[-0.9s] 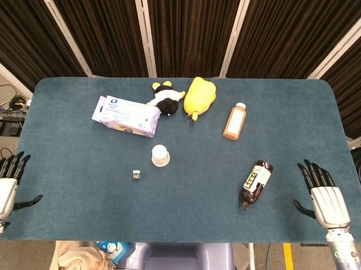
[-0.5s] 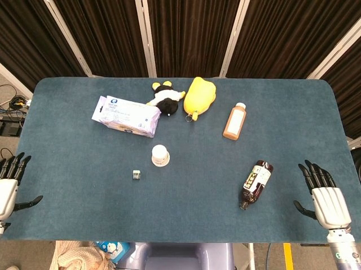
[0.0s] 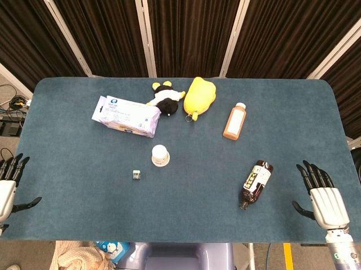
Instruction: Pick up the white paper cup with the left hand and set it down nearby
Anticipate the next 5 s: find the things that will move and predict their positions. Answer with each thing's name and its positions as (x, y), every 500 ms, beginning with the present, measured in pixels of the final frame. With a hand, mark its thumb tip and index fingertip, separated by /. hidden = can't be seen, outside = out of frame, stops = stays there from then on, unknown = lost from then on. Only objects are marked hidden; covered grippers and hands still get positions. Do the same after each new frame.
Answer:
white paper cup: (160, 156) (160, 156) (160, 156) (160, 156) (160, 156) (161, 156) (162, 157) (157, 163) (136, 172) stops
left robot hand: (41, 197)/(29, 157) (49, 196)/(40, 155) (89, 177)/(91, 139) (125, 165)/(134, 131) (146, 164)/(155, 135) (156, 162)/(162, 140) (157, 161)/(162, 141) (152, 168)/(158, 148) (130, 177)/(136, 157) (127, 178)/(134, 156) (125, 185)/(136, 154)
right robot hand: (292, 201)/(297, 165) (300, 203)/(306, 165) (301, 203)/(310, 165) (302, 202)/(312, 165) stops

